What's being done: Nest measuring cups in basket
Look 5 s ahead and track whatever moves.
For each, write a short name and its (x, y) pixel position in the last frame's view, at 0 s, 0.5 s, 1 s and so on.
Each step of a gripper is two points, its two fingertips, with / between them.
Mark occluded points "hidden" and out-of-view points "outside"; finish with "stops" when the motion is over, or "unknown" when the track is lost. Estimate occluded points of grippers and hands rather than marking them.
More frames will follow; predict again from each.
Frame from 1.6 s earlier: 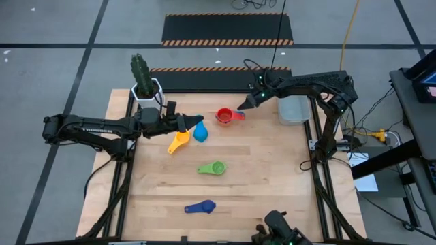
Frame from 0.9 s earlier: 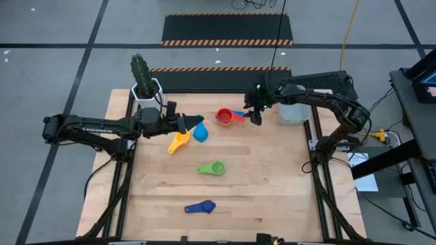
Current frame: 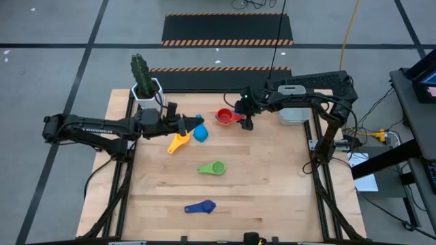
robot's left gripper: (203, 119)/(204, 120) (202, 115)/(204, 116) (202, 115)/(204, 117) (202, 117)/(203, 119) (199, 131)/(201, 134) (184, 139)/(188, 141) (181, 137)/(187, 139) (189, 129)/(197, 132) (194, 126)/(205, 130) (193, 122)/(204, 125) (197, 130)/(208, 134)
robot's right gripper: (237, 122)/(237, 110) (238, 120)/(238, 114) (237, 125)/(238, 119) (240, 126)/(243, 118) (237, 128)/(243, 122) (236, 135)/(241, 129) (243, 135)/(248, 127) (248, 127)/(252, 119) (254, 123)/(258, 116) (255, 127)/(259, 121) (255, 130)/(259, 123)

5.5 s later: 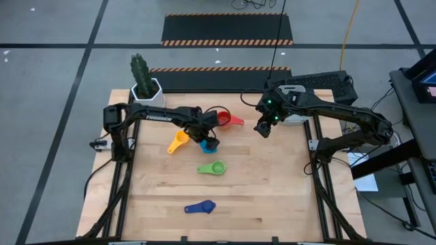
light blue measuring cup: (207, 144) (206, 144) (206, 144) (206, 144) (206, 144) (206, 144) (209, 146) (212, 148) (215, 147) (217, 152) (221, 154)
robot's left gripper: (201, 142)/(211, 148) (193, 131)/(202, 138) (190, 127)/(197, 132) (190, 131)/(196, 137) (190, 136)/(196, 141) (192, 137)/(198, 142) (197, 136)/(202, 141) (202, 136)/(203, 137) (205, 134)/(205, 134) (208, 136)/(208, 136) (210, 142)/(210, 142)
robot's right gripper: (254, 129)/(259, 122) (254, 129)/(259, 122) (254, 129)/(259, 123) (252, 135)/(257, 129) (251, 136)/(255, 129) (251, 136)/(255, 129) (251, 136)/(255, 129) (251, 135)/(255, 128) (250, 134)/(254, 128) (226, 135)/(229, 128) (219, 144)/(220, 136)

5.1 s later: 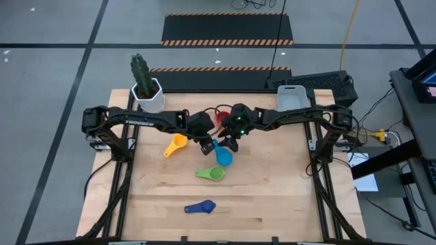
light blue measuring cup: (222, 154) (227, 154) (227, 154) (230, 139) (231, 122) (230, 115) (230, 114) (230, 112) (230, 108) (223, 107) (219, 112)
robot's left gripper: (212, 141)/(212, 141) (216, 139)/(216, 139) (211, 136)/(213, 140) (204, 129)/(207, 133) (217, 128)/(219, 132) (220, 124)/(223, 132) (226, 125)/(228, 130) (228, 124)/(229, 126) (228, 120)/(228, 120) (219, 116)/(220, 116) (214, 119)/(214, 119)
robot's right gripper: (217, 145)/(218, 137) (215, 145)/(215, 141) (217, 143)/(217, 143) (222, 127)/(222, 127) (233, 101)/(233, 101) (232, 96)/(232, 96) (232, 96)/(232, 96) (232, 96)/(232, 96) (232, 98)/(232, 96) (245, 103)/(248, 96) (236, 103)/(240, 92)

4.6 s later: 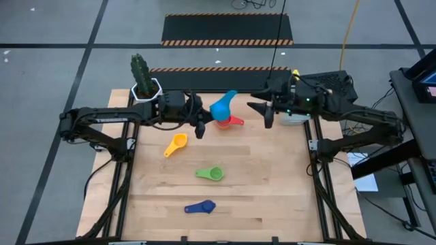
light blue measuring cup: (222, 107) (218, 113) (216, 116) (214, 118) (212, 119) (212, 117) (219, 114) (230, 108) (230, 101) (224, 112) (225, 113)
robot's left gripper: (217, 116)/(217, 117) (212, 120)/(212, 120) (205, 120)/(205, 120) (204, 121)/(204, 122) (203, 123)/(203, 123) (202, 121)/(203, 123) (195, 119)/(198, 123) (195, 124)/(198, 128) (199, 126)/(203, 129) stops
robot's right gripper: (247, 104)/(251, 96) (232, 105)/(236, 95) (228, 109)/(230, 101) (226, 111)/(227, 104) (223, 112)/(224, 108) (224, 109)/(224, 109) (230, 106)/(230, 106) (239, 99)/(239, 99) (242, 95)/(242, 95) (235, 105)/(235, 105) (232, 106)/(232, 106)

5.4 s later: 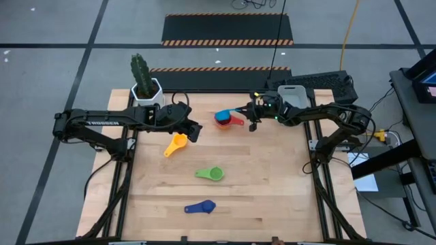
yellow measuring cup: (176, 144) (176, 144) (176, 144) (176, 144) (176, 144) (177, 144) (177, 144) (177, 144) (177, 144) (178, 144) (183, 133)
robot's left gripper: (198, 124)/(202, 127) (198, 124)/(202, 127) (198, 124)/(202, 127) (198, 126)/(202, 129) (169, 142)/(174, 144) (161, 156)/(167, 158) (165, 145)/(172, 151) (167, 146)/(173, 151) (168, 149)/(174, 155) (171, 151)/(176, 156) (174, 154)/(176, 156)
robot's right gripper: (236, 109)/(236, 109) (236, 113)/(236, 107) (237, 118)/(238, 112) (243, 110)/(245, 104) (255, 108)/(257, 105) (253, 117)/(254, 115) (250, 128)/(251, 126) (249, 132)/(250, 130) stops

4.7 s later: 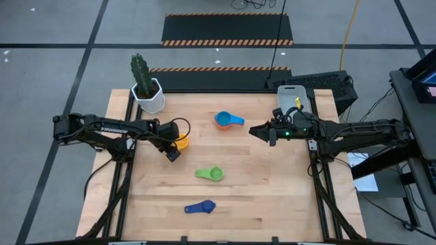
yellow measuring cup: (178, 144) (186, 126) (194, 108) (200, 92) (193, 81) (194, 78) (199, 80) (201, 81) (204, 82) (207, 81) (216, 79)
robot's left gripper: (172, 152)/(176, 156) (179, 155)/(179, 155) (206, 134)/(206, 134) (212, 102)/(212, 102) (207, 88)/(207, 88) (210, 87)/(210, 87) (215, 92)/(215, 92) (219, 94)/(219, 94) (220, 95)/(220, 95) (220, 95)/(220, 95) (226, 111)/(226, 112)
robot's right gripper: (249, 132)/(250, 129) (249, 133)/(250, 130) (249, 126)/(250, 124) (241, 114)/(240, 112) (228, 102)/(227, 101) (218, 100)/(217, 99) (216, 101)/(215, 99) (215, 105)/(214, 104) (215, 104)/(214, 104) (216, 100)/(216, 100) (226, 93)/(226, 93)

